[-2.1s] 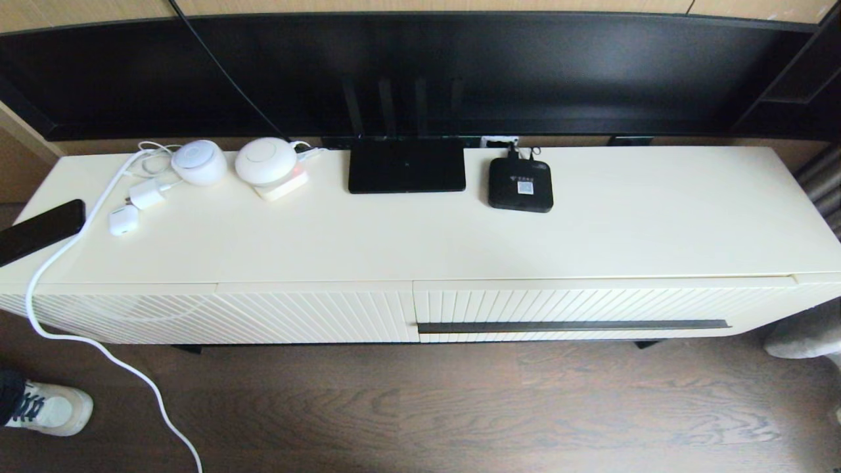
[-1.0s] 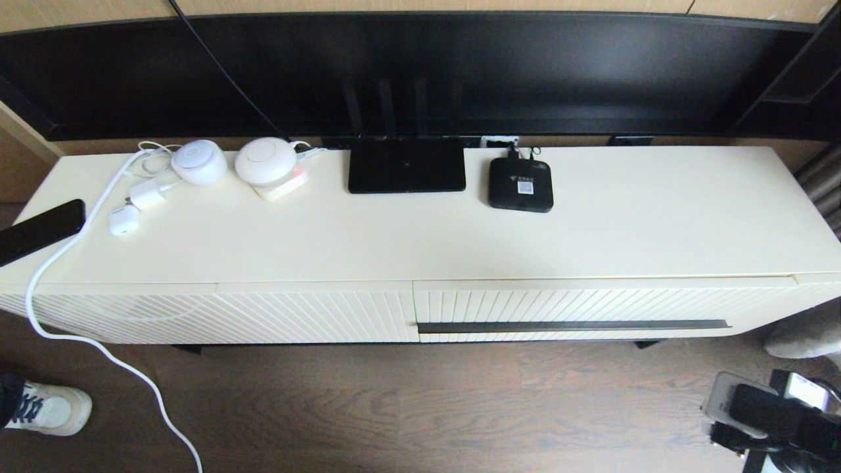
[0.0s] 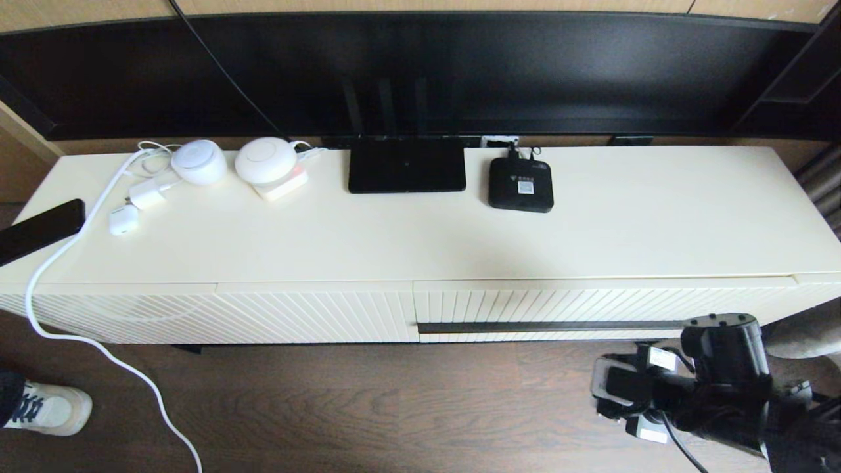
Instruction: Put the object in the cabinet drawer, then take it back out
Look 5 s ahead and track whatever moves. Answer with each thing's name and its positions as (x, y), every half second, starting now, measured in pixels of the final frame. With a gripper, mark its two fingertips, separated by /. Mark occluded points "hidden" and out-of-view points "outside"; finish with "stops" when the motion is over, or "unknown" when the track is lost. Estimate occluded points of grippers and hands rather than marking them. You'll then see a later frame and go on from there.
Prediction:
cream drawer with black handle: (585, 300) (585, 300) (585, 300) (585, 300) (585, 300) (586, 302) (592, 313) stops
robot's right gripper: (598, 397)/(604, 362) (595, 407)/(596, 352) (587, 394)/(587, 336) (577, 384)/(578, 328) (571, 379)/(573, 324) (572, 388)/(572, 333) (585, 422)/(581, 360) (606, 450)/(599, 381) (625, 425)/(625, 352) (688, 456)/(711, 373) (718, 411)/(733, 397)

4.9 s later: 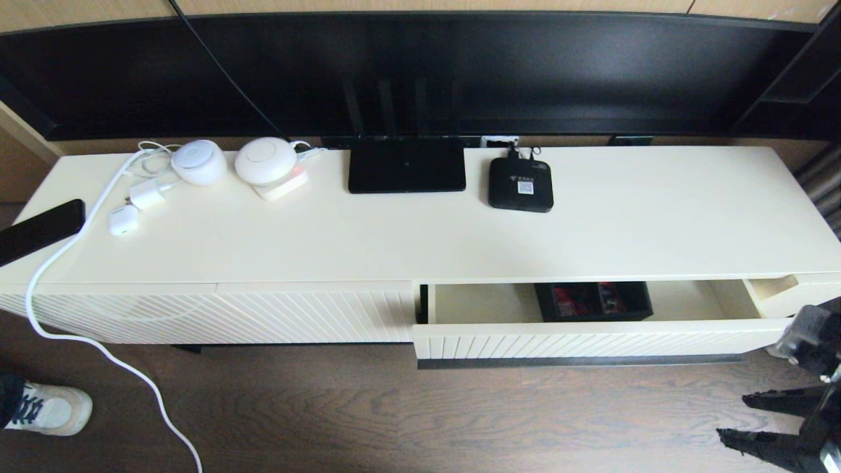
cream drawer with black handle: (594, 317) (594, 317) (594, 317) (594, 317) (594, 317) (595, 318) (597, 327) (601, 344) (605, 360) (608, 373) (608, 373)
black compartment organizer box: (593, 290) (593, 290) (593, 290) (593, 290) (593, 290) (593, 293) (596, 305) (602, 330) (606, 353) (611, 369) (611, 369)
robot's right gripper: (721, 435)/(745, 402) (687, 355)/(688, 355) (641, 303)/(643, 303) (615, 293)/(616, 293) (603, 290)/(604, 290) (603, 309)/(604, 309) (613, 343)/(614, 342) (625, 388)/(627, 388) (639, 428)/(640, 428) (645, 455)/(646, 455) (646, 400)/(648, 400)

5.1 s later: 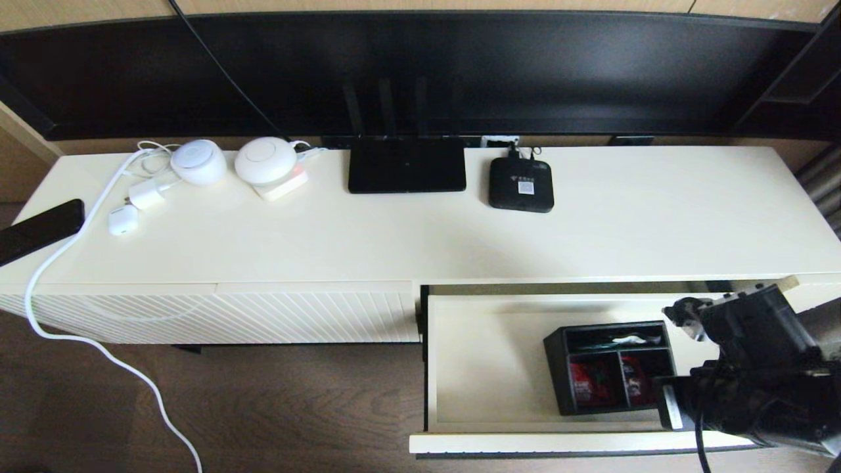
robot's right gripper: (659, 396)/(660, 396) (640, 382)/(672, 382) (615, 398)/(667, 393) (607, 394)/(664, 380) (593, 394)/(651, 381) (586, 398)/(644, 384) (582, 401)/(642, 390) (584, 407)/(643, 395) (600, 403)/(628, 398) (613, 402)/(615, 401) (617, 401)/(619, 400)

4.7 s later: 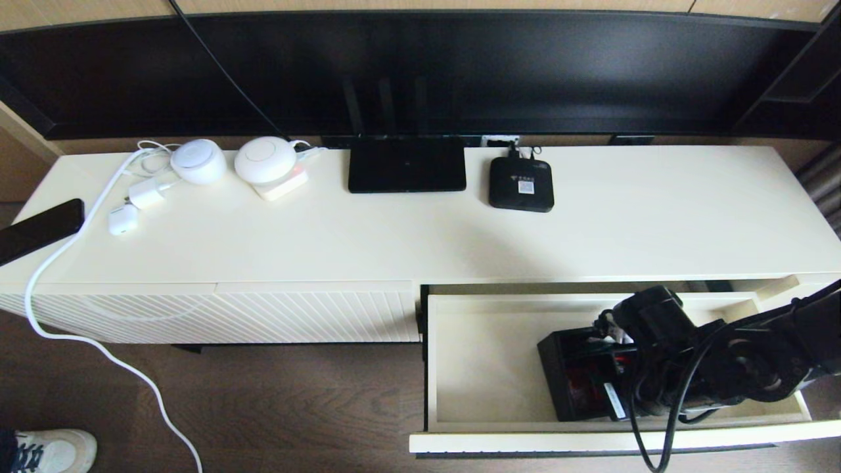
black compartment organizer box: (606, 373) (615, 364) (632, 357) (667, 366) (702, 375) (692, 327) (675, 271) (659, 224) (654, 209) stops
robot's right gripper: (613, 403)/(616, 403) (622, 396)/(624, 395) (640, 390)/(643, 390) (671, 396)/(673, 395) (716, 408)/(719, 408) (718, 342)/(721, 341) (695, 266)/(698, 266) (660, 258)/(663, 258) (651, 244)/(653, 244) (648, 235)/(651, 235) (630, 236)/(670, 236)

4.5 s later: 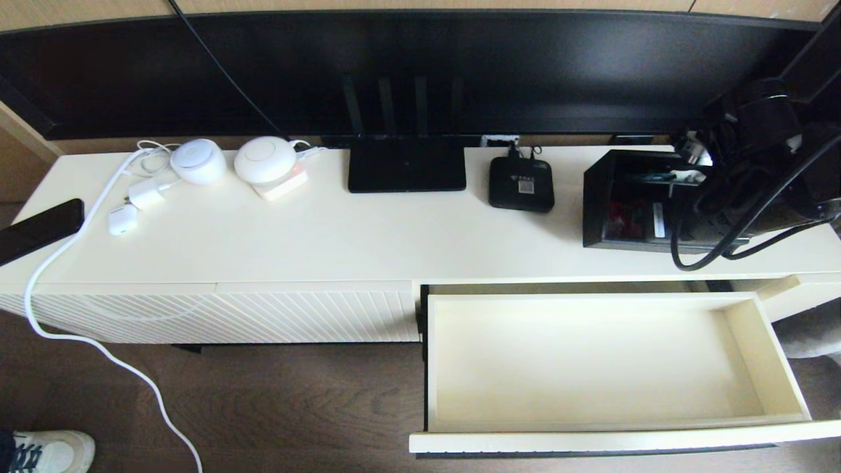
cream drawer with black handle: (608, 373) (608, 373) (608, 373) (608, 373) (608, 373) (608, 373) (603, 352) (597, 327) (590, 309) (586, 301) (585, 300)
black compartment organizer box: (652, 201) (649, 206) (646, 211) stops
robot's right gripper: (648, 235)/(651, 235) (630, 237)/(668, 238) (672, 221)/(737, 214) (734, 381)/(735, 379) outside outside (607, 413)/(608, 411) (596, 363)/(597, 362) (586, 326)/(586, 325) (573, 311)/(574, 310) (568, 306)/(569, 305)

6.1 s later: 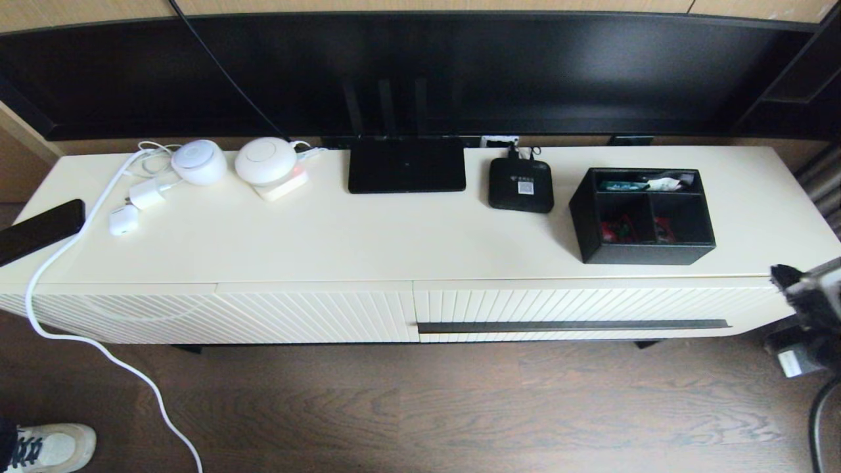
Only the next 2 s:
robot's right gripper: (770, 271)/(772, 270) outside outside outside outside

